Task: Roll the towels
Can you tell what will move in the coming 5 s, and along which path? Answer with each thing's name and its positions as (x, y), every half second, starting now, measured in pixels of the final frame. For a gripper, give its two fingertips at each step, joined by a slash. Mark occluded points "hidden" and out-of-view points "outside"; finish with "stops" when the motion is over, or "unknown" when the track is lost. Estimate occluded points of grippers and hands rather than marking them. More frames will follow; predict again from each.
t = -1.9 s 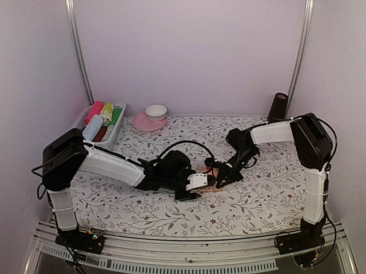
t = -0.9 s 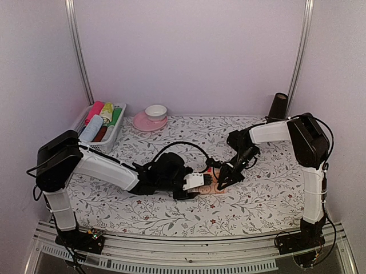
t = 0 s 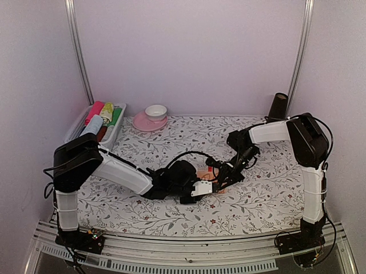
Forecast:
robot's left gripper: (203, 187)/(203, 196) (205, 188)/(205, 191) (206, 186)/(207, 190) (205, 186)/(206, 190) (205, 185)/(207, 189) (201, 181)/(204, 192) (200, 182)/(202, 199) (205, 182)/(206, 198) (204, 186)/(205, 192) (202, 184)/(204, 189) (203, 179)/(205, 182)
robot's right gripper: (219, 189)/(218, 188) (227, 187)/(224, 179) (230, 189)/(225, 176) (225, 191)/(221, 180) (223, 189)/(220, 179) (220, 182)/(219, 179) (218, 185)/(217, 183) (218, 187)/(217, 185) (218, 188)/(217, 185) (230, 171)/(228, 164) (228, 185)/(224, 177)

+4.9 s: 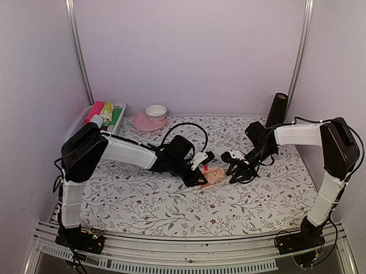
orange patterned towel: (210, 177) (208, 178) (205, 176) (202, 175) (200, 174) (200, 174) (200, 174) (200, 174) (186, 161) (132, 116) (107, 121)
robot's left gripper: (203, 179)/(205, 182) (202, 178)/(204, 180) (201, 178)/(204, 179) (195, 169)/(203, 174) (191, 162)/(202, 171) (193, 166)/(202, 171) (194, 171)/(201, 175) (198, 175)/(198, 175) (182, 167)/(183, 167) (128, 115)/(130, 115) (101, 125)/(102, 124)
robot's right gripper: (230, 183)/(227, 175) (217, 181)/(215, 172) (211, 180)/(210, 173) (208, 176)/(208, 173) (207, 175)/(207, 172) (207, 175)/(206, 172) (207, 175)/(206, 172) (207, 175)/(206, 172) (218, 163)/(218, 145) (221, 163)/(223, 143) (218, 165)/(220, 145)

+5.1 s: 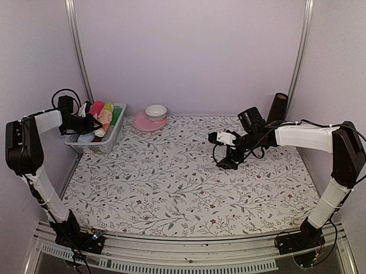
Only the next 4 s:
robot's left gripper: (100, 127)/(102, 126) (102, 132)/(103, 131) (99, 134)/(104, 130) (94, 126)/(100, 122) (104, 115)/(106, 114) (107, 123)/(108, 122) (101, 121)/(111, 118) (112, 105)/(131, 105) (103, 134)/(123, 139)
robot's right gripper: (217, 166)/(219, 145) (217, 166)/(219, 146) (215, 170)/(216, 149) (214, 171)/(216, 150) (213, 172)/(215, 151) (214, 173)/(215, 152) (214, 173)/(216, 152) (243, 129)/(254, 115) (266, 120)/(282, 109)

